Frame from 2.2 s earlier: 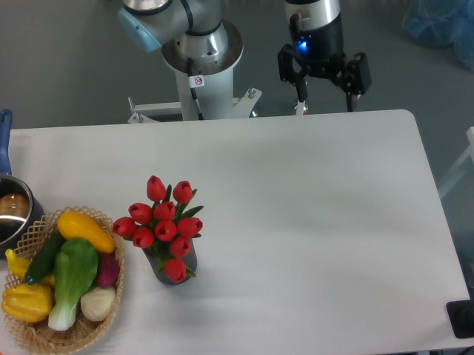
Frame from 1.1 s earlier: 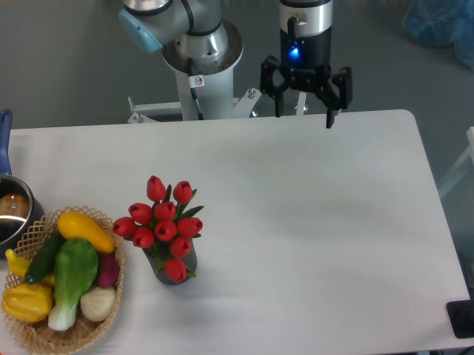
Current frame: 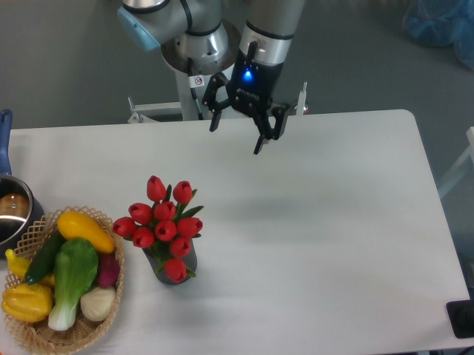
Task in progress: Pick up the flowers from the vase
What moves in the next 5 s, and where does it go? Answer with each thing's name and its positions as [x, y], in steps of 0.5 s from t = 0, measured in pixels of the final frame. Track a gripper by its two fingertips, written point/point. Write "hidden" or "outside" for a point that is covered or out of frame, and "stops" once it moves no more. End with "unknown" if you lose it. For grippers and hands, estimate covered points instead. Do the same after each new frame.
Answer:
gripper: [253, 150]/[213, 130] [243, 169]/[204, 145] [242, 194]/[205, 168] [228, 206]/[191, 178] [227, 215]/[190, 186] [211, 224]/[175, 194] [201, 227]/[166, 197] [192, 234]/[158, 203] [189, 238]/[155, 206] [188, 240]/[154, 207] [185, 240]/[155, 210]

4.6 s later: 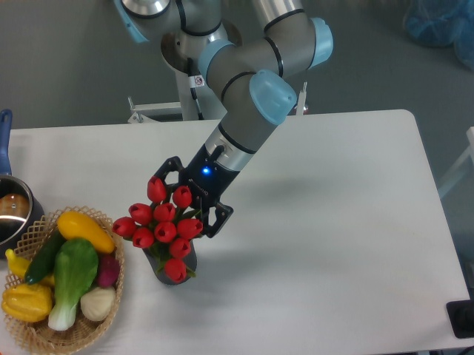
red tulip bouquet: [164, 229] [164, 229] [164, 229] [162, 229] [162, 229] [164, 223] [167, 209] [170, 192] [178, 171] [185, 157] [201, 142]
gripper: [187, 240]/[154, 208] [184, 240]/[154, 210] [182, 240]/[155, 213] [176, 238]/[158, 220] [173, 234]/[162, 223] [175, 230]/[165, 220] [177, 214]/[165, 204] [176, 205]/[164, 194] [184, 187]/[170, 176] [186, 179]/[172, 168] [197, 165]/[183, 154]

